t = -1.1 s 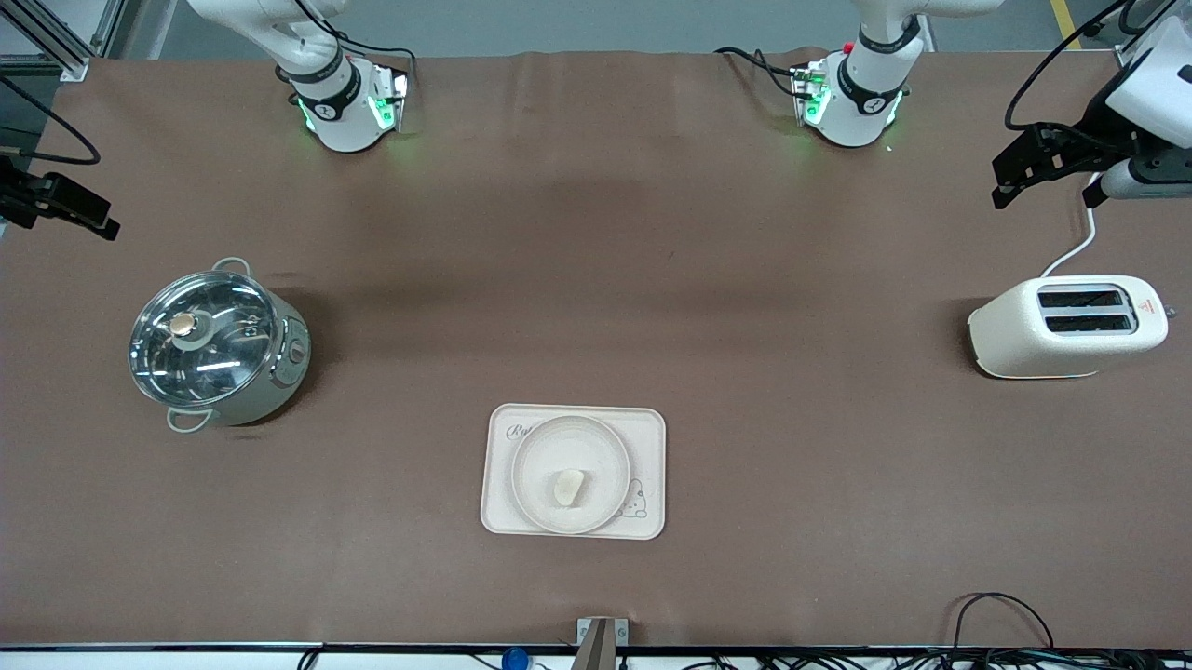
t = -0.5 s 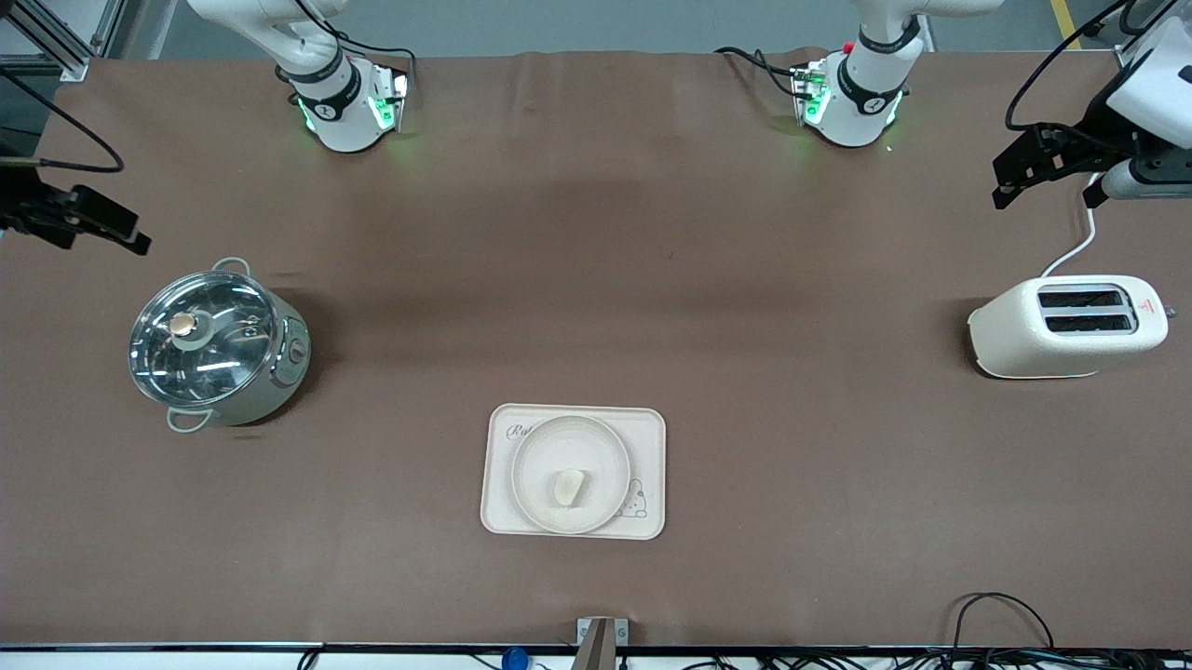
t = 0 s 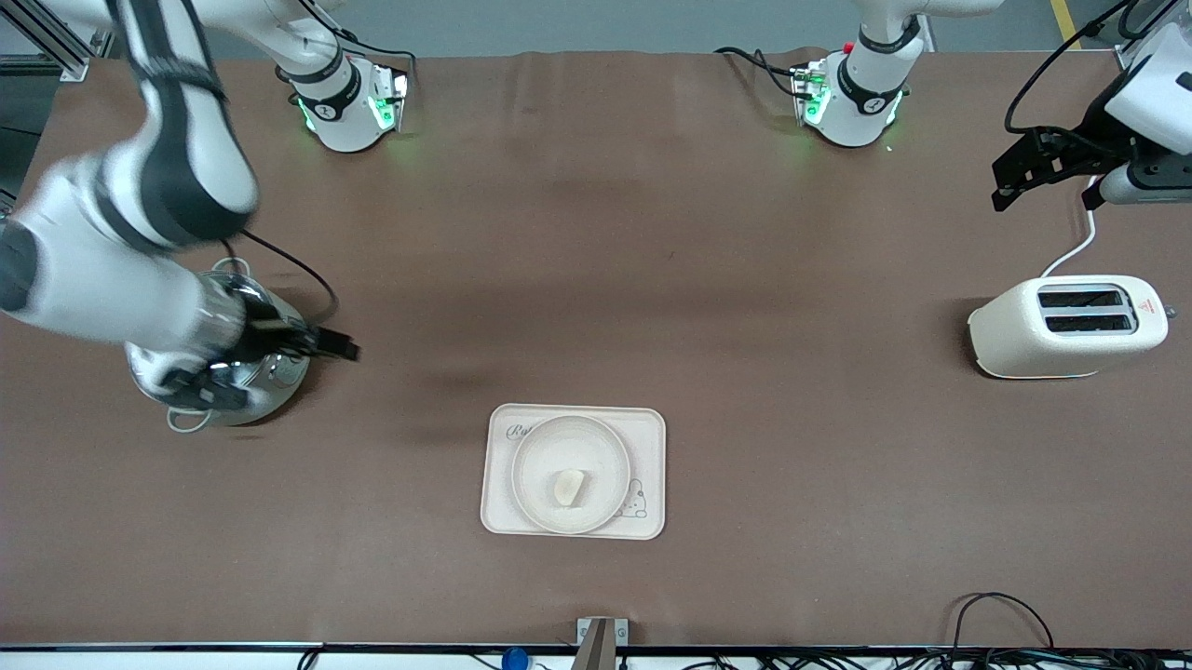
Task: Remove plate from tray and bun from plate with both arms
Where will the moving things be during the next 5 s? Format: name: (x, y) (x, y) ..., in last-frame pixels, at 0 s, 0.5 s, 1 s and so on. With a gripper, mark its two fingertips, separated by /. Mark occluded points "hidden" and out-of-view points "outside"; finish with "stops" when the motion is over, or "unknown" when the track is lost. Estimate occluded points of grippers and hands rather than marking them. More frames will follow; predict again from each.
round cream plate: (570, 473) (570, 473) (570, 473) (570, 473) (566, 471) (551, 438) (548, 383) (554, 342) stops
small white bun: (568, 488) (568, 488) (568, 488) (568, 488) (566, 486) (552, 453) (550, 396) (554, 354) hidden hidden hidden
robot's left gripper: (998, 206)/(1081, 205) (990, 217)/(1071, 216) (990, 214)/(1071, 213) (990, 214)/(1071, 212) (991, 214)/(1072, 212) (981, 222)/(1062, 221) (885, 291)/(958, 289) (777, 300)/(842, 290) (700, 317)/(758, 299) (594, 341)/(644, 329) (541, 353)/(583, 345)
robot's right gripper: (304, 352)/(355, 354) (435, 428)/(477, 437) (507, 447)/(538, 454) (517, 457)/(529, 460) (517, 461)/(519, 462) (497, 432)/(499, 432) (494, 379)/(496, 379) (500, 333)/(502, 333) (495, 325)/(515, 325) (412, 355)/(459, 356) (229, 369)/(291, 366)

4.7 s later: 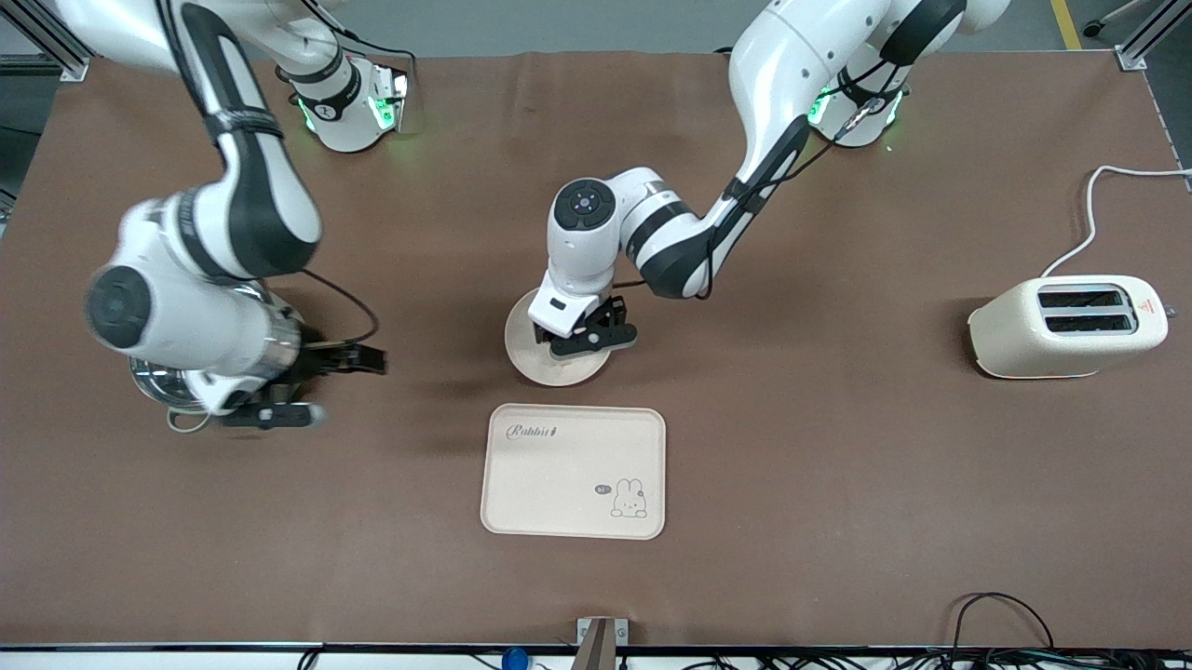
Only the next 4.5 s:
robot's left gripper: (555, 345)/(599, 336) (540, 357)/(578, 350) (544, 350)/(571, 344) (569, 362)/(582, 358) (718, 433)/(735, 425) (847, 458)/(867, 449) (834, 454)/(874, 437) (890, 442)/(948, 417) (958, 284)/(1043, 278) (979, 199)/(1063, 202)
robot's right gripper: (333, 368)/(386, 367) (157, 325)/(220, 325) (44, 238)/(116, 246) (19, 207)/(94, 215) (40, 228)/(113, 235) (20, 224)/(95, 232) (22, 222)/(98, 229) stops

